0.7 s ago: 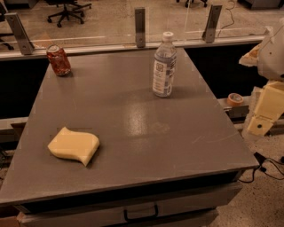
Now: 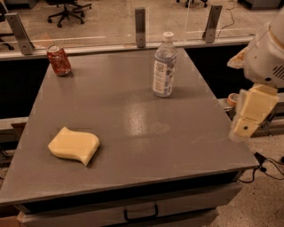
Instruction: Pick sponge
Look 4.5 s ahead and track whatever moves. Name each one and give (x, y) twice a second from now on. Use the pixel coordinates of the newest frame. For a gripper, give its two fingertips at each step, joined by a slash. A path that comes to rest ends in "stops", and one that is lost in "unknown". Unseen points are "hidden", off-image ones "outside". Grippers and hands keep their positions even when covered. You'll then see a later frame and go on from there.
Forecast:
yellow sponge: (74, 145) (74, 145) (74, 145) (74, 145) (74, 145) (74, 145) (74, 142) (73, 138) (77, 126) (87, 100)
robot gripper: (236, 139)/(229, 65) (202, 142)/(196, 70) (167, 144)/(164, 75) (136, 147)/(136, 82) (112, 153)/(118, 93) (88, 159)/(99, 103) (78, 157)/(90, 113) (76, 152)/(85, 122) (79, 139)/(87, 115) (90, 112)/(97, 90)

